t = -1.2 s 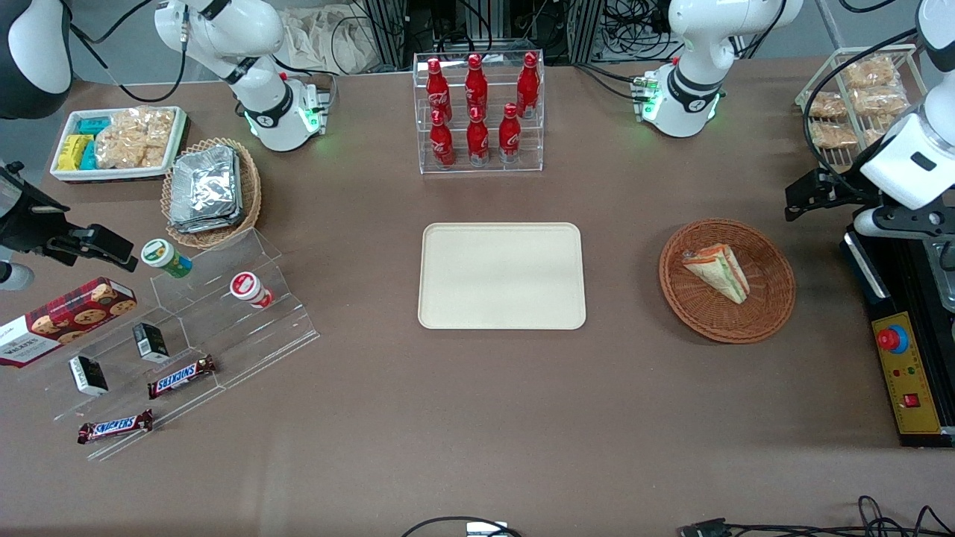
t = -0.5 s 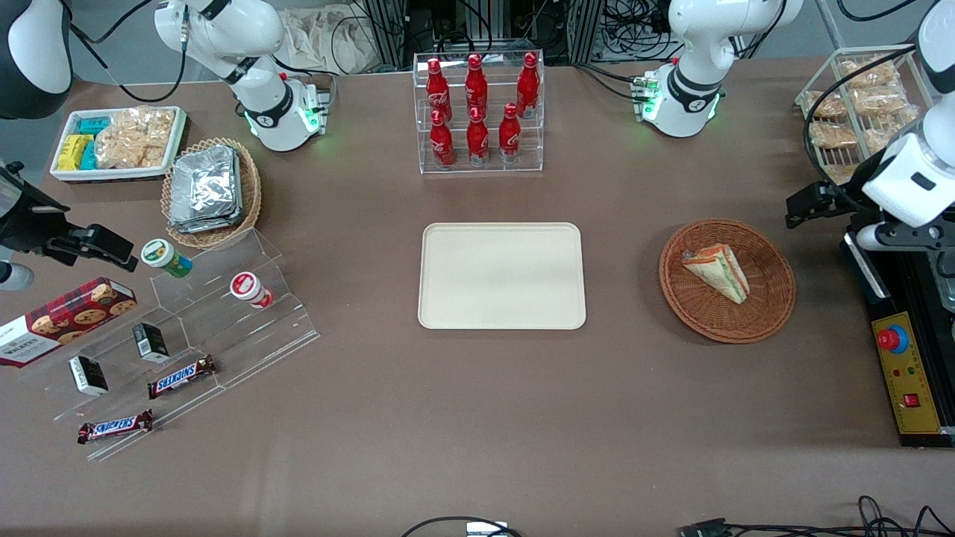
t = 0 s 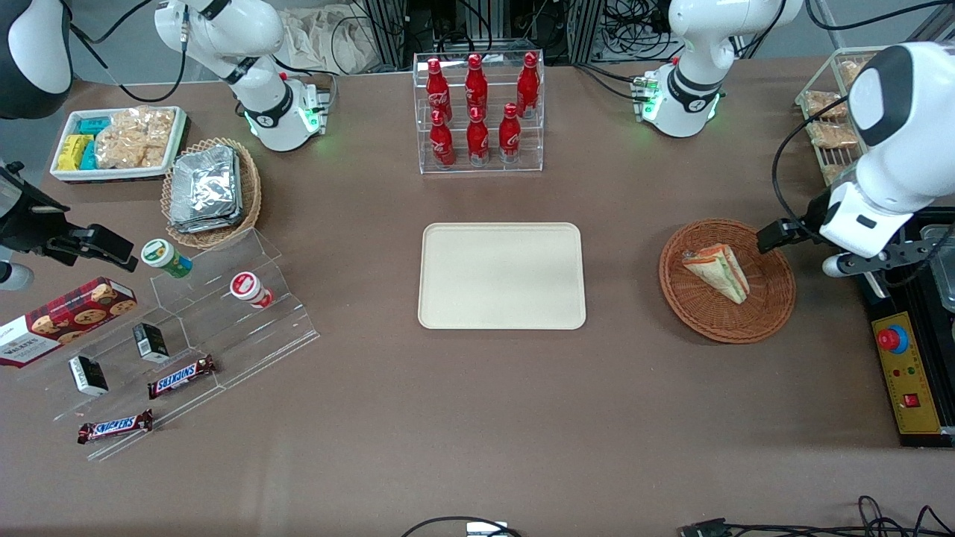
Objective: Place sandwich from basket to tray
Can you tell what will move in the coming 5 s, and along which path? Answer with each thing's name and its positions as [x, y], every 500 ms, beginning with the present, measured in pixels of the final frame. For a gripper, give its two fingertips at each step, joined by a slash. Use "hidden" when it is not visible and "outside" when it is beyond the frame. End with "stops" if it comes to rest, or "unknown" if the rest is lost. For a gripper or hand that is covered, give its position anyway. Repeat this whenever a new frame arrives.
triangular sandwich: [718, 272] [718, 272] [718, 272] [718, 272] [718, 272] [719, 272] [719, 275] [693, 280] [638, 286] [587, 287] [550, 289]
gripper: [763, 248]/[812, 239] [749, 259]/[788, 241] [732, 265]/[764, 243] [720, 268]/[749, 246] [710, 272]/[736, 249] [712, 270]/[728, 256] [729, 264]/[736, 259] [692, 266]/[700, 265] [632, 267]/[640, 268] [584, 265]/[591, 266] [539, 271]/[546, 272]

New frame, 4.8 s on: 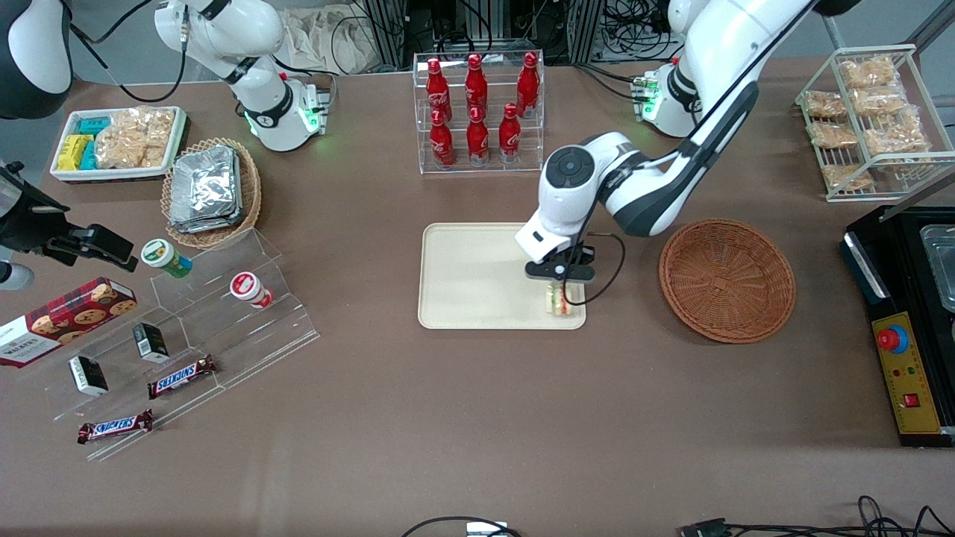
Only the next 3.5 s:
triangular sandwich: [558, 291] [537, 285] stops
gripper: [555, 270]/[562, 271] [535, 267]/[541, 268] [532, 267]/[554, 270] [545, 298]/[587, 294] [583, 324]/[629, 311] [668, 330]/[718, 316] [735, 312]/[790, 304] [795, 250]/[857, 247]

